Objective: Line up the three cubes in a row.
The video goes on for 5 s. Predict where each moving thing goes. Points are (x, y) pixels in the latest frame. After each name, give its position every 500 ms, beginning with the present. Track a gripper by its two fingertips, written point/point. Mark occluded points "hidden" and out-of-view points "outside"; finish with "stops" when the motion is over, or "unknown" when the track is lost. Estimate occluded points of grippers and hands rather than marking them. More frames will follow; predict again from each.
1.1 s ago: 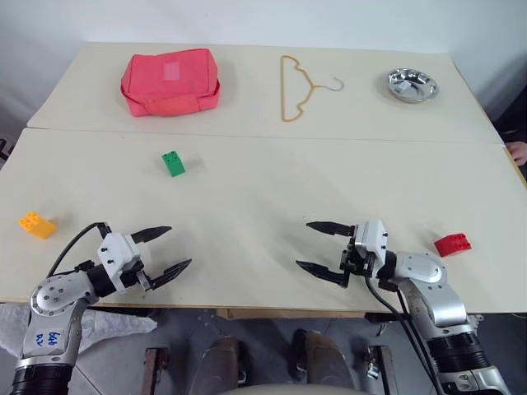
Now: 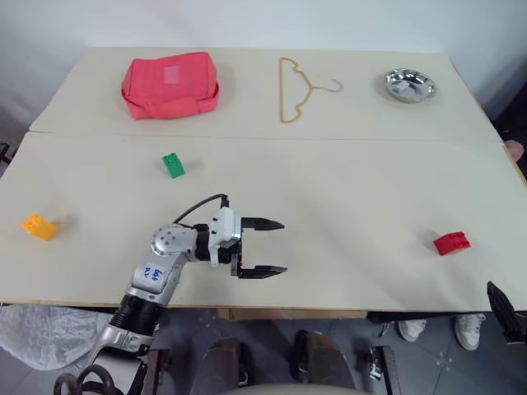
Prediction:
red block: (452, 243) (452, 243) (433, 230) (366, 201) (293, 208) (291, 211) (295, 211) (299, 212) stops
green block: (173, 165) (174, 166) (174, 166) (167, 167) (168, 165) (169, 165) (175, 164) (180, 162) (186, 161) (199, 163) (222, 176)
yellow block: (40, 227) (42, 227) (41, 227) (33, 232) (31, 230) (32, 229) (41, 223) (45, 220) (48, 218) stops
left gripper: (285, 227)/(288, 269) (283, 224)/(287, 266) (272, 222)/(277, 263) (247, 221)/(255, 259) (219, 228)/(233, 262) (173, 224)/(198, 249) (98, 232)/(140, 234) (140, 184)/(181, 184) (172, 159)/(204, 158) (192, 157)/(210, 162) (216, 165)/(225, 182)
right gripper: (524, 268)/(489, 281) (491, 247)/(458, 258) (440, 223)/(417, 234) (365, 191)/(356, 207) (287, 196)/(288, 219) (295, 189)/(297, 226) (351, 194)/(339, 230) (344, 195)/(330, 230) (330, 196)/(317, 232) (341, 206)/(327, 241) (360, 218)/(343, 253)

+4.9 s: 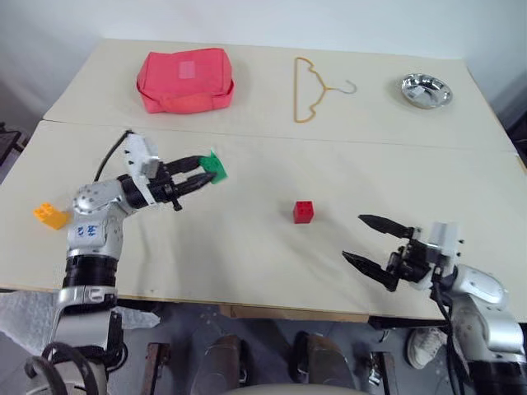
green block: (213, 167) (255, 210) (252, 209) (250, 210) (255, 211) (252, 211) (255, 211) (257, 210) (254, 210) (247, 211) (247, 211)
yellow block: (52, 216) (46, 218) (43, 221) (40, 223) (44, 219) (41, 222) (44, 218) (66, 208) (161, 185) (214, 205) (204, 207)
left gripper: (207, 157)/(217, 174) (255, 198)/(258, 216) (243, 188)/(243, 221) (113, 200)/(149, 217) (0, 285)/(29, 279) (4, 230)/(36, 219) (23, 211)/(63, 201) (56, 206)/(79, 206) (158, 180)/(170, 194) (213, 197)/(217, 215) (201, 196)/(205, 216)
right gripper: (358, 216)/(342, 252) (368, 222)/(349, 258) (364, 216)/(346, 253) (312, 208)/(306, 253) (292, 219)/(294, 269) (291, 220)/(294, 269) (289, 221)/(292, 268) (297, 224)/(296, 270) (327, 223)/(322, 265) (343, 229)/(331, 267) (348, 230)/(337, 269)

